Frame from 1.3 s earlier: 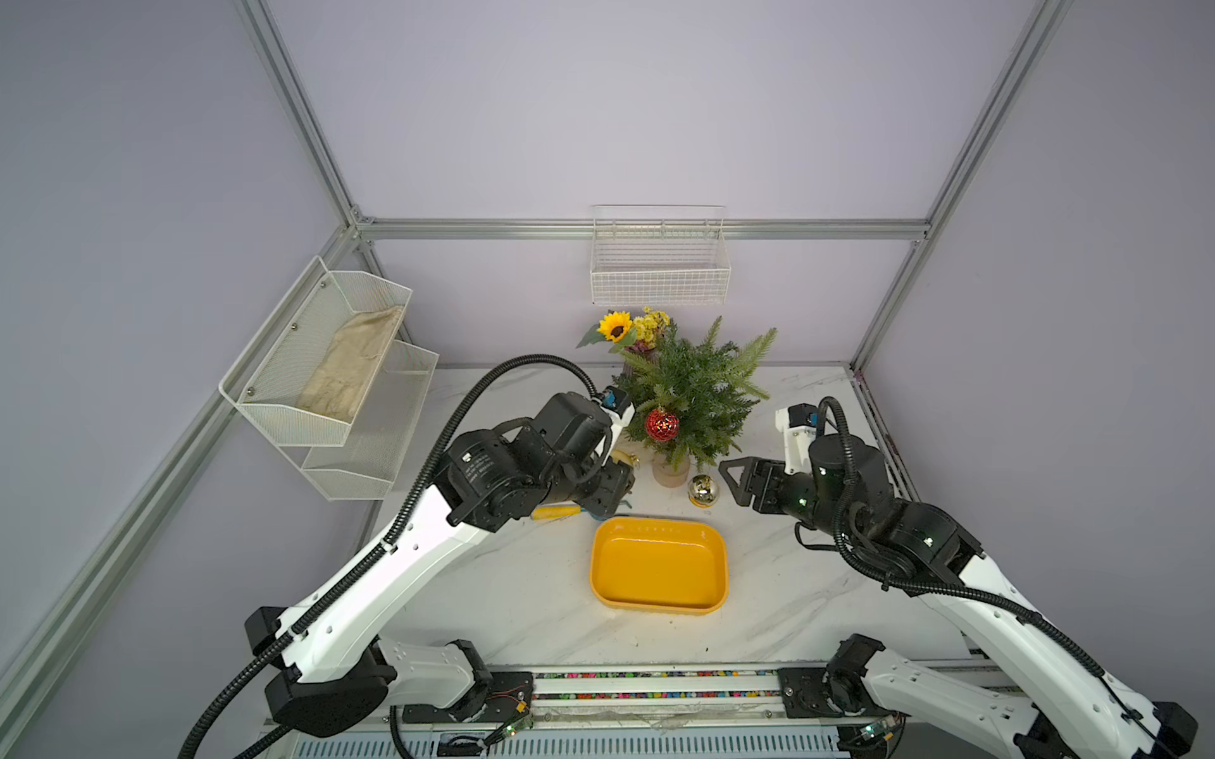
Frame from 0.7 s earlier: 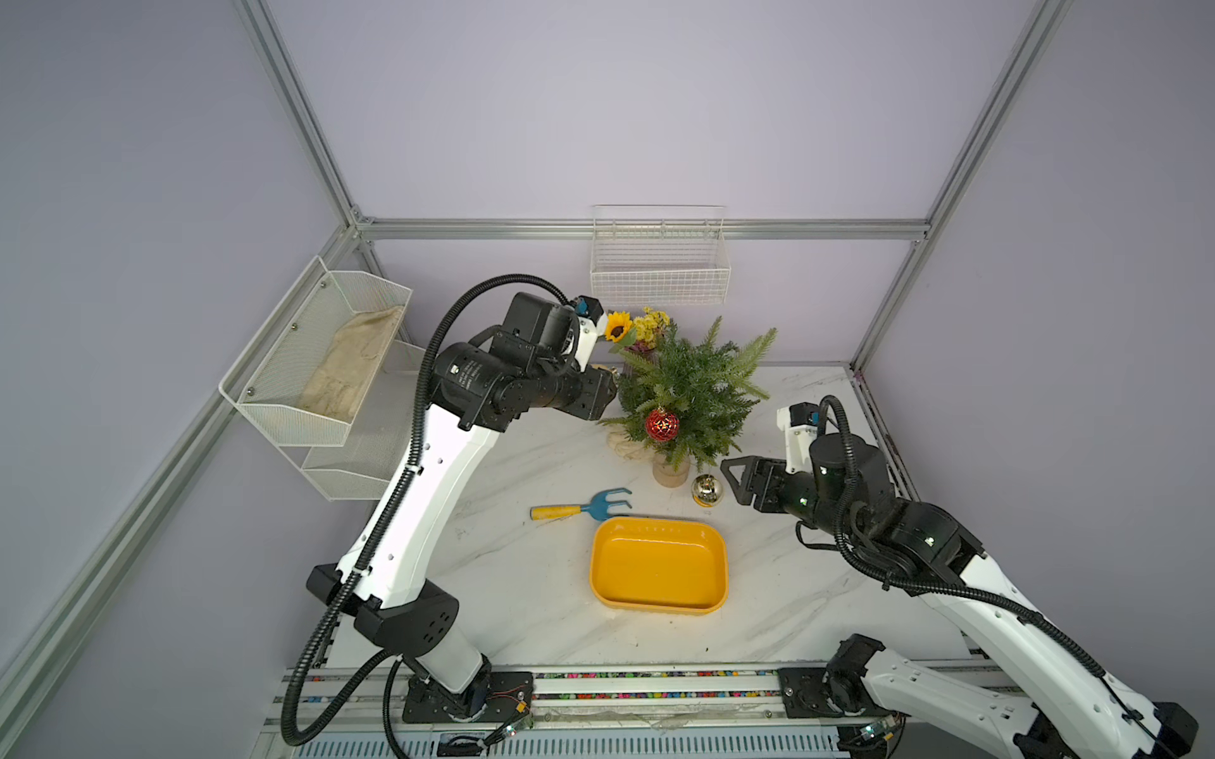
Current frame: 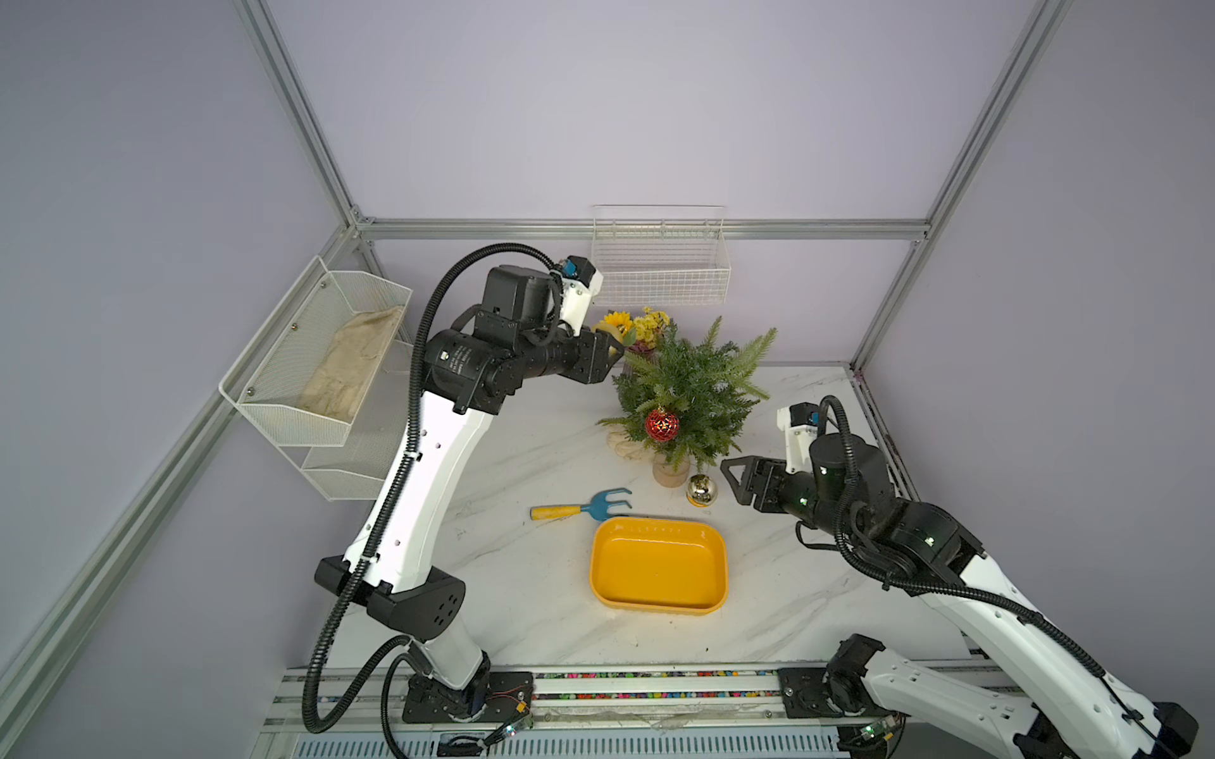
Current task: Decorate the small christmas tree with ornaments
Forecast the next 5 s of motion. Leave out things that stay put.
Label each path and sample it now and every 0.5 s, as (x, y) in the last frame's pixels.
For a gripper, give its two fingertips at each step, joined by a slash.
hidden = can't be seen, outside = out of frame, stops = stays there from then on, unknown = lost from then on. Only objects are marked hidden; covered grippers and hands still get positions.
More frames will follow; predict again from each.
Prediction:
matte gold ball ornament: (606, 349) (613, 353) (607, 353) (605, 361) (603, 369) (599, 371) (596, 368) hidden hidden (610, 389) (617, 397)
robot's left gripper: (594, 341)/(621, 349) (603, 345)/(630, 353) (596, 347)/(623, 355) (594, 356)/(621, 364) (592, 371)/(619, 378) (589, 369)/(616, 376) (585, 366)/(612, 373) (590, 370)/(616, 377) (592, 371)/(618, 378) (595, 382)/(620, 388) (593, 383)/(626, 391)

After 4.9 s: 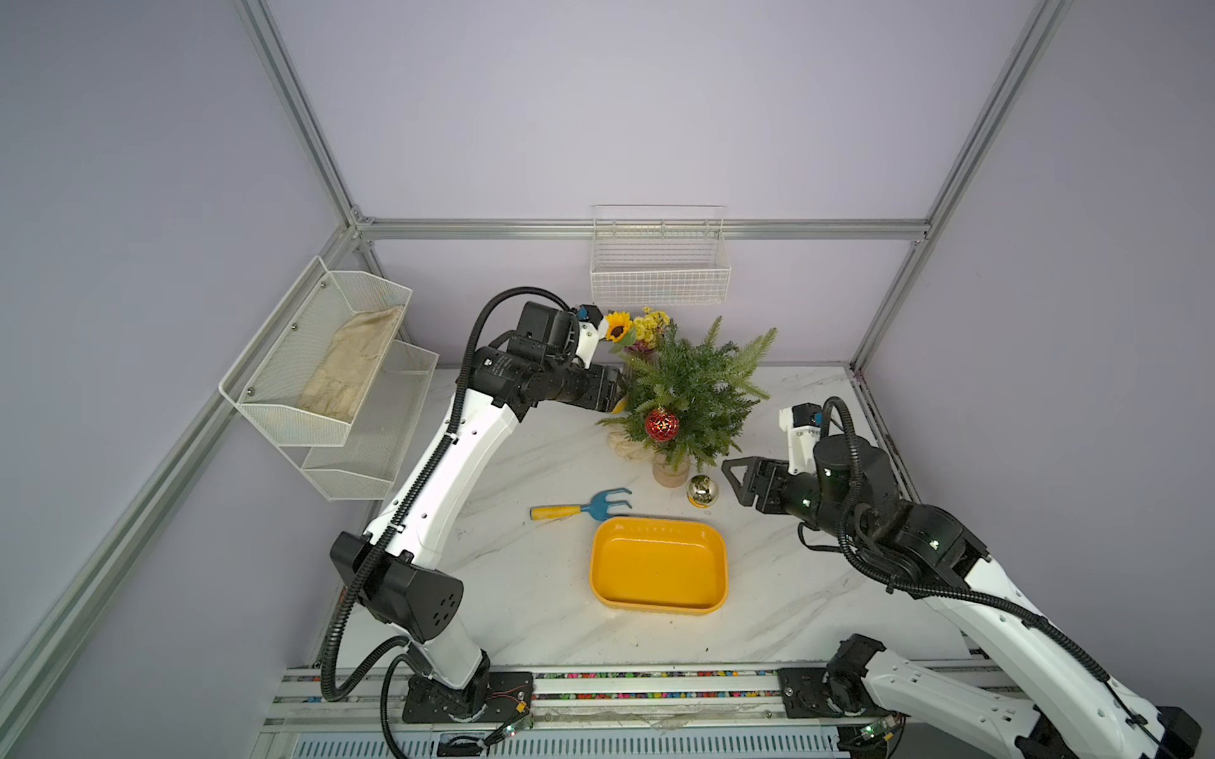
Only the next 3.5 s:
robot's left gripper: (593, 383)/(626, 390) (572, 393)/(611, 401) (501, 434)/(552, 431) (458, 472)/(508, 463) stops
robot's right gripper: (724, 464)/(756, 468) (729, 457)/(767, 462) (766, 421)/(817, 434) (803, 433)/(847, 454) (803, 446)/(847, 462) (781, 439)/(824, 448) (779, 436)/(822, 444) unknown

